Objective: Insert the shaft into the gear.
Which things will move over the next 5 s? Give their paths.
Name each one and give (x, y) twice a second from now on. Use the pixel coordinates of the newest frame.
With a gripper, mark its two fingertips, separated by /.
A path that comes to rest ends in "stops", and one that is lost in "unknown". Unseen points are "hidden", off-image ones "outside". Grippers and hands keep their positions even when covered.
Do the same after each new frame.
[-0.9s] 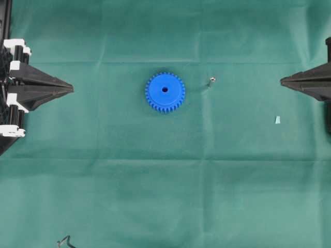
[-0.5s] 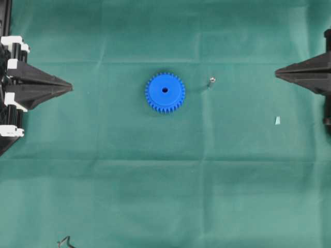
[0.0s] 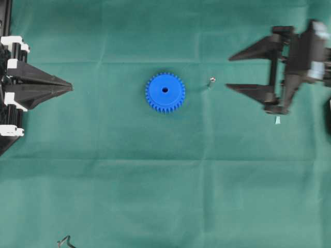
small metal shaft: (212, 82) (212, 82) (212, 83) (212, 83) (211, 78) (204, 73) (192, 76) (179, 80) (167, 85) (166, 88) (166, 88)
robot's right gripper: (221, 89)/(225, 54) (199, 100)/(205, 69) (199, 93)/(204, 72) (202, 85)/(203, 80) (204, 76)/(206, 70) (205, 75)/(206, 69) (167, 78)/(168, 72) (156, 83)/(157, 77) (157, 86)/(158, 81) (158, 89)/(159, 83) (159, 90)/(160, 85)

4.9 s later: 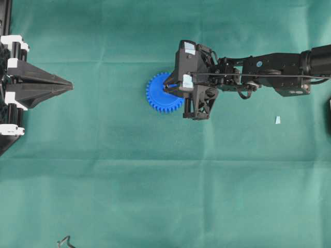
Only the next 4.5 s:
robot's left gripper: (30, 85)/(30, 90) (33, 87)/(33, 91) (34, 87)/(34, 91) (32, 87)/(32, 91) (24, 86)/(23, 90) (23, 88)/(23, 92) (15, 87)/(15, 91) (12, 86)/(11, 90) stops
robot's right gripper: (158, 90)/(159, 84) (158, 92)/(159, 86) (157, 92)/(158, 86) (154, 105)/(160, 72) (161, 95)/(167, 58) (199, 90)/(204, 49) (243, 91)/(247, 51) (252, 93)/(256, 58) stops

